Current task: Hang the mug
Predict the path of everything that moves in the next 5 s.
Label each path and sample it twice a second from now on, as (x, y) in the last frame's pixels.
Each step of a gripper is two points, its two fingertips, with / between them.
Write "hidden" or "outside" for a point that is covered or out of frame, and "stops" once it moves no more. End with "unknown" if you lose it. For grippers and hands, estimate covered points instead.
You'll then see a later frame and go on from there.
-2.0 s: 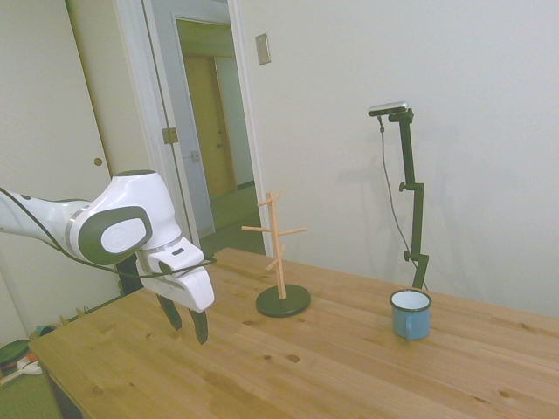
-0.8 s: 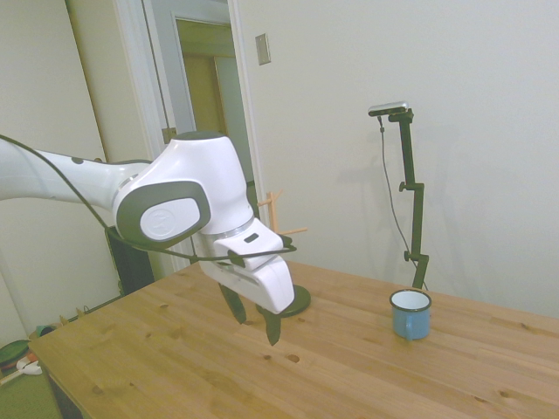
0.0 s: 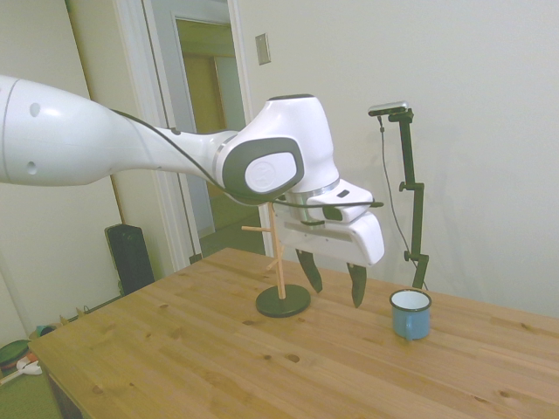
blue mug: (411, 314) (411, 314) (411, 314) (411, 314) (411, 314) (410, 314) (408, 313) (403, 311) (398, 309) (395, 299) (391, 249)
robot gripper: (319, 293)/(357, 308) (351, 275)/(391, 285) (363, 268)/(403, 275) (363, 277)/(400, 284) (363, 287)/(398, 292) (362, 294)/(396, 300) (362, 296)/(393, 301) (368, 299)/(387, 302) (374, 302)/(383, 303) (376, 294)/(380, 294) (371, 250)/(376, 248)

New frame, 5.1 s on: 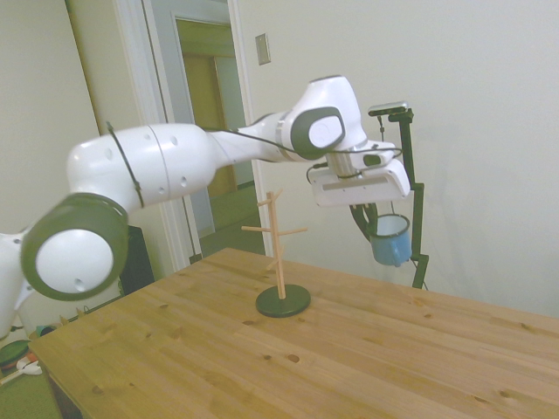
blue mug: (390, 239) (358, 210) (309, 220) (247, 246) (240, 233) (233, 213) (226, 204) (227, 205) (224, 210) (228, 211) (229, 211)
robot gripper: (370, 241)/(375, 239) (337, 214)/(341, 211) (285, 223)/(291, 221) (222, 247)/(228, 244) (218, 234)/(224, 231) (213, 215)/(218, 213) (209, 207)/(214, 205) (209, 208)/(214, 205) (207, 213)/(212, 210) (211, 214)/(215, 212) (213, 213)/(217, 211)

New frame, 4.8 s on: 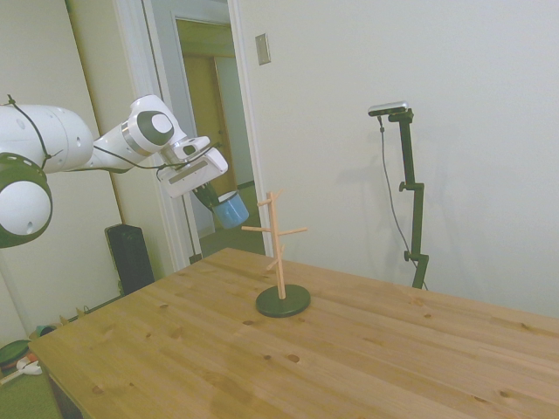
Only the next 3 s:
blue mug: (230, 209) (229, 213) (231, 218) (237, 221) (243, 221) (250, 222) (257, 223)
robot gripper: (213, 212)/(218, 209) (212, 215)/(217, 213) (215, 220)/(219, 217) (220, 222)/(225, 219) (227, 222)/(231, 220) (234, 223)/(238, 221) (241, 224)/(245, 222)

